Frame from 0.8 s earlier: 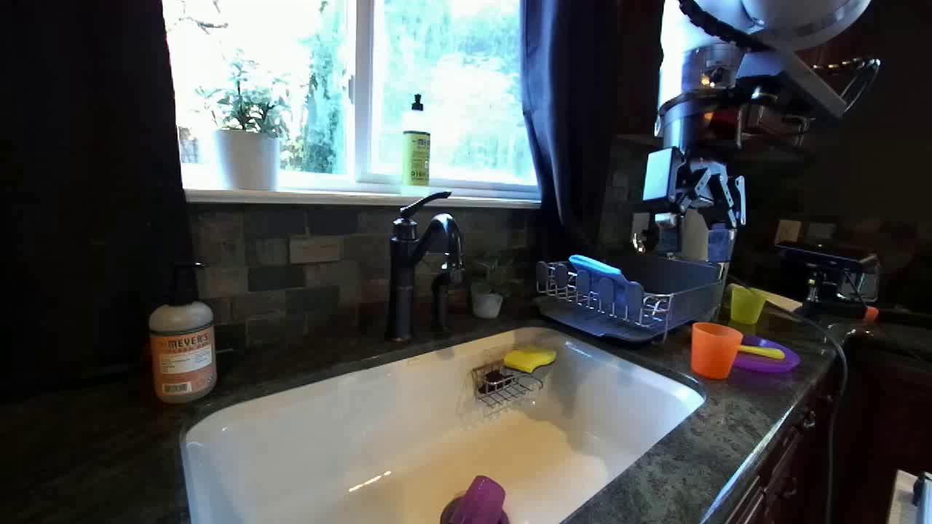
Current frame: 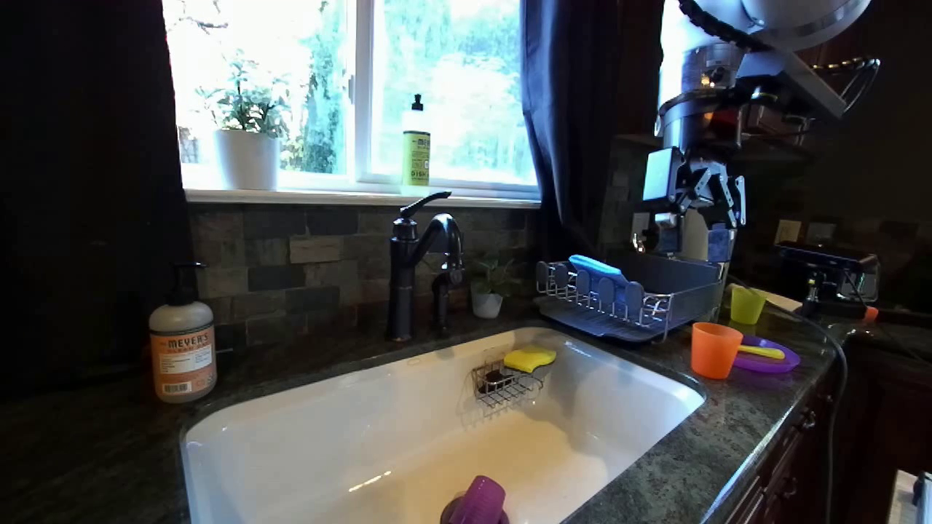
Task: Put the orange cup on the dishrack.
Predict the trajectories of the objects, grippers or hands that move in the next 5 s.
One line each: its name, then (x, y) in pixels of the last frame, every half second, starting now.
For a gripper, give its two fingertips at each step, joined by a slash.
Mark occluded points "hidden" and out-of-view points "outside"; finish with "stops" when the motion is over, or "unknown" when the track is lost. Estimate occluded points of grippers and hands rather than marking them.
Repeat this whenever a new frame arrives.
gripper: (716, 263)/(673, 256) (716, 263)/(673, 256) (740, 238)/(689, 222) (825, 252)/(793, 232) (833, 263)/(810, 248) (802, 275)/(794, 278) (761, 283)/(748, 281) (733, 293)/(719, 297) (710, 316)/(696, 324) (699, 340)/(688, 348) (698, 349)/(695, 352)

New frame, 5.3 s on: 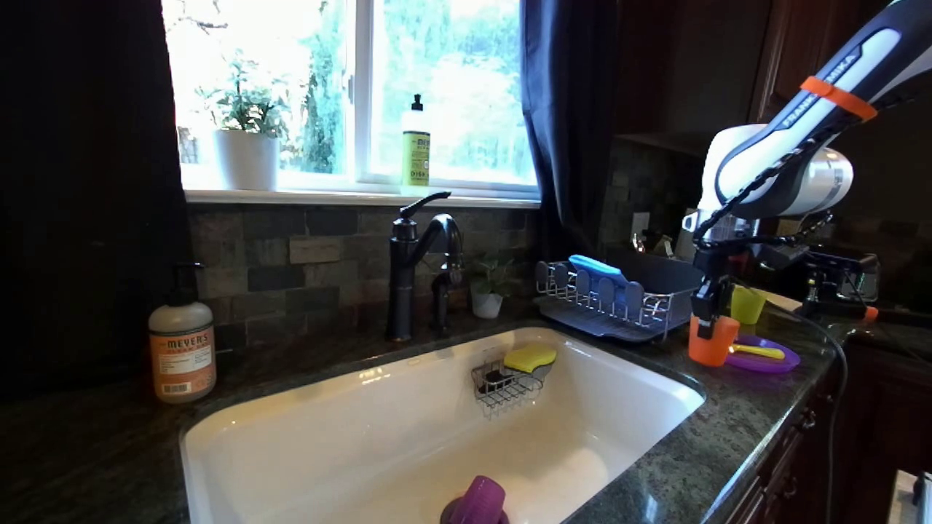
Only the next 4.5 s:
orange cup: (712, 339) (722, 253) (710, 212) (704, 213) (666, 222) (637, 226) (619, 239) (590, 263) (573, 273) (566, 278)
gripper: (705, 336)/(704, 336) (715, 251)/(714, 252) (708, 202)/(707, 201) (702, 209)/(701, 209) (665, 218)/(665, 218) (640, 222)/(640, 222) (618, 237)/(618, 237) (596, 259)/(596, 260) (575, 267)/(575, 268) (569, 256)/(567, 261)

